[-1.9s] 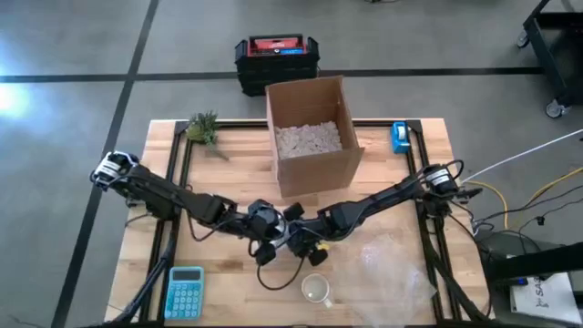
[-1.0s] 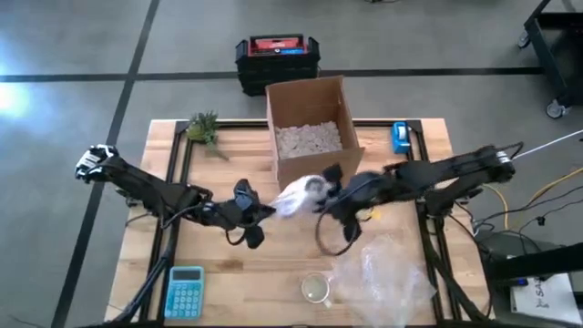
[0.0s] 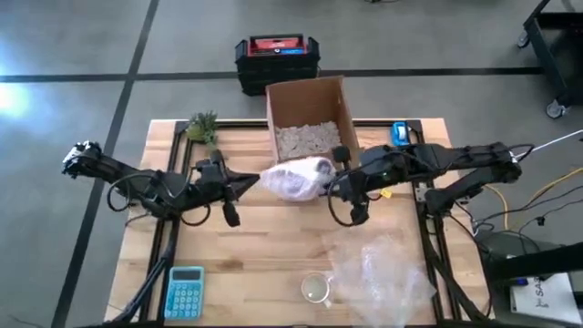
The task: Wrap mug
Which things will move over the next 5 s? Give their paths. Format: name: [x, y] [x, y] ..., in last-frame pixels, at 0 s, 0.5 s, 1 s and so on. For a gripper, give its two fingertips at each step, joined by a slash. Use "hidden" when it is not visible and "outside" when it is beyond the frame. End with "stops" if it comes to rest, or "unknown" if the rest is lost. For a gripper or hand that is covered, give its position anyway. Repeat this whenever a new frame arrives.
bubble-wrapped mug: [300, 179] [300, 150] [300, 121] [294, 126] [294, 114] [296, 120] [299, 130] [301, 138] stops
left gripper: [261, 175]/[260, 178] [270, 190]/[269, 193] [279, 206]/[279, 208] [281, 210]/[281, 212] stops
right gripper: [323, 186]/[322, 194] [316, 153]/[316, 161] [308, 120]/[309, 127] [300, 121]/[301, 130] [299, 108]/[301, 117] [308, 104]/[309, 117] [319, 101]/[320, 120] [335, 113]/[336, 137] [365, 182]/[370, 207] [364, 235]/[368, 256] [353, 246]/[359, 264]

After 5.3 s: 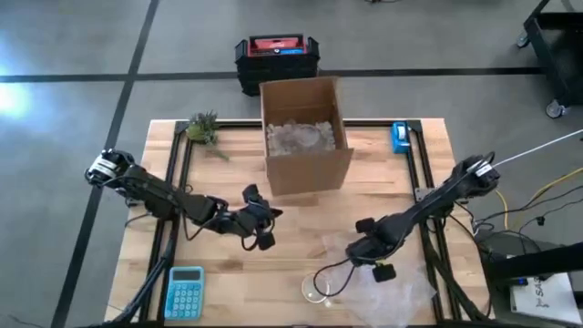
clear bubble wrap sheet: [379, 279] [379, 279] [379, 279] [379, 279] [379, 279] [379, 279] [376, 279] [359, 256] [348, 238] stops
left gripper: [283, 210]/[283, 213] [283, 214]/[282, 217] [283, 214]/[282, 217] [283, 214]/[282, 217] [283, 214]/[282, 217] [283, 214]/[282, 217] [283, 214]/[282, 217] [283, 214]/[283, 217] [286, 215]/[286, 217] [292, 216]/[291, 220] [305, 208]/[307, 220]
right gripper: [348, 252]/[358, 267] [358, 231]/[364, 252] [353, 243]/[358, 261] [351, 247]/[358, 263] [351, 245]/[357, 263] [349, 250]/[352, 261] [348, 251]/[350, 256] [341, 233]/[343, 237] [339, 217]/[340, 220] [336, 210]/[337, 214] [332, 210]/[333, 213]

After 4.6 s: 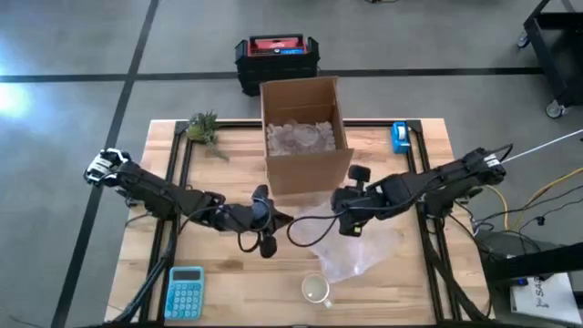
clear bubble wrap sheet: [344, 238] [344, 238] [343, 237] [338, 231] [328, 225] [321, 232] [315, 234] [312, 233] [306, 232] [297, 238] [288, 244]
left gripper: [294, 217]/[293, 220] [307, 206]/[310, 220] [318, 204]/[320, 216] [310, 206]/[310, 210] [298, 202]/[298, 206] [283, 219]/[283, 223] [274, 231]/[273, 235] [270, 236]/[269, 239] [263, 247]/[261, 250] [255, 249]/[253, 253] [248, 252]/[245, 256]
right gripper: [333, 210]/[334, 213] [331, 210]/[332, 213] [331, 210]/[332, 213] [358, 196]/[359, 209] [379, 189]/[379, 206] [365, 204]/[367, 220] [354, 205]/[357, 221] [353, 206]/[355, 217] [354, 202]/[355, 207] stops

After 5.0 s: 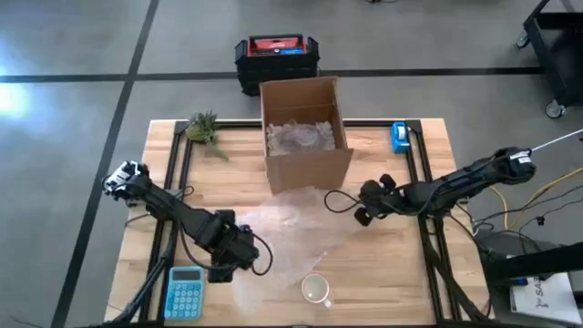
clear bubble wrap sheet: [288, 244] [286, 245] [284, 246] [276, 250] stops
white mug: [315, 289] [315, 289] [315, 289] [315, 289] [314, 283] [299, 257] [280, 230] [280, 230] [276, 229] [270, 228] [270, 227]
left gripper: [248, 252]/[245, 256] [240, 231]/[230, 256] [238, 230]/[227, 254] [237, 231]/[226, 255] [245, 236]/[234, 258] [252, 239]/[241, 260] [253, 239]/[242, 260] [254, 239]/[243, 260] [256, 241]/[245, 261] [257, 241]/[248, 261] [252, 245]/[246, 265]
right gripper: [355, 200]/[357, 204] [350, 194]/[347, 208] [326, 243]/[332, 259] [312, 260]/[320, 275] [305, 272]/[309, 278] [295, 251]/[298, 255] [279, 224]/[281, 229] [277, 222]/[279, 229] [279, 216]/[281, 229] [291, 209]/[293, 226] [317, 226]/[321, 236]

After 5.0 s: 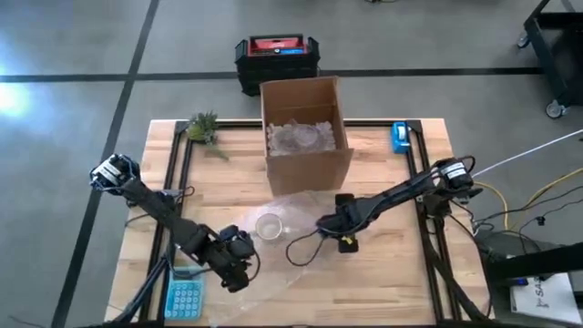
clear bubble wrap sheet: [275, 251] [290, 244] [290, 244] [291, 244] [285, 245] [273, 246] [262, 247] stops
white mug: [270, 227] [287, 228] [288, 228] [288, 228] [289, 228] [289, 228] [290, 228] [289, 228] [289, 228] [289, 228] hidden
left gripper: [252, 245]/[246, 265] [247, 241]/[246, 261] [251, 241]/[252, 256] [256, 241]/[258, 251] [262, 240]/[264, 248] [269, 239]/[270, 247] [276, 237]/[277, 245] [279, 233]/[281, 242] [282, 228]/[284, 239] [283, 226]/[285, 238] [288, 228]/[290, 236]
right gripper: [317, 226]/[321, 236] [343, 250]/[345, 254] [354, 236]/[357, 240] [365, 222]/[368, 226] [352, 217]/[355, 222] [324, 220]/[325, 224] [295, 223]/[295, 226] [285, 223]/[286, 227] [281, 223]/[281, 228] stops

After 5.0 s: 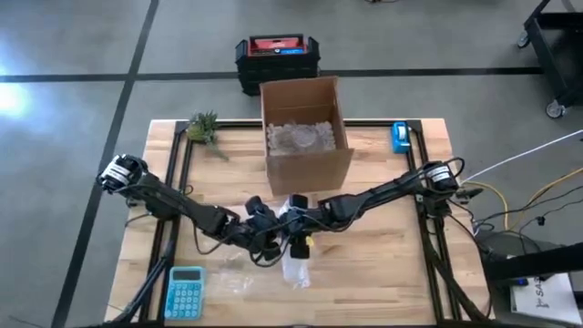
clear bubble wrap sheet: [259, 247] [259, 246] [259, 247] [259, 248] [259, 249] [260, 251] [263, 256] [264, 261] stops
left gripper: [288, 228]/[290, 236] [287, 229]/[289, 234] [279, 216]/[282, 222] [271, 203]/[274, 209] [268, 197]/[272, 203] [286, 217]/[288, 223] [288, 220]/[288, 225] [288, 221]/[288, 226] [288, 221]/[288, 226] [284, 220]/[284, 226] [278, 219]/[278, 225]
right gripper: [280, 224]/[281, 231] [289, 212]/[290, 227] [286, 218]/[286, 229] [282, 224]/[283, 232] [280, 229]/[281, 234] [281, 229]/[281, 234] [291, 218]/[293, 230] [291, 225]/[293, 237] [281, 244]/[286, 255] [280, 243]/[284, 251] [281, 235]/[283, 241]

